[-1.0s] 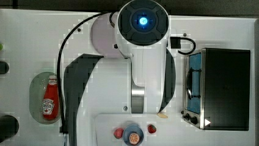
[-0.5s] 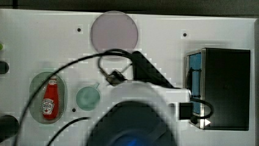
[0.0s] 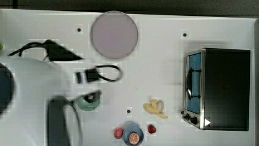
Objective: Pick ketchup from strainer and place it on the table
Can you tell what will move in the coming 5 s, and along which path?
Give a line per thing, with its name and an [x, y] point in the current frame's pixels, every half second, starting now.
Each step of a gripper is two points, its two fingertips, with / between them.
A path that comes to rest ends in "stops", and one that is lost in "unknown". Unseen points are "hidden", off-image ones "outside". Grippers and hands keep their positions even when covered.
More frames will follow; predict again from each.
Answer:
red ketchup bottle: hidden [51, 99] [51, 99] [51, 99] [52, 98] [53, 96] [44, 96] [29, 97] [39, 83] hidden hidden
gripper: [91, 90]/[65, 75] [53, 99]/[30, 94] [40, 100]/[17, 100] [53, 103]/[34, 103] [61, 102]/[43, 102] [55, 101]/[42, 101] [47, 107]/[35, 105] [27, 110]/[12, 108] [36, 89]/[20, 86] [91, 71]/[77, 66] [132, 67]/[116, 63]

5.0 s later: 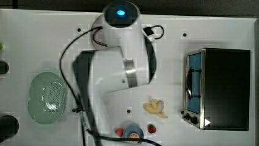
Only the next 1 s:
gripper: [133, 67]/[118, 64] [143, 75]/[130, 72] [143, 84]/[129, 80]

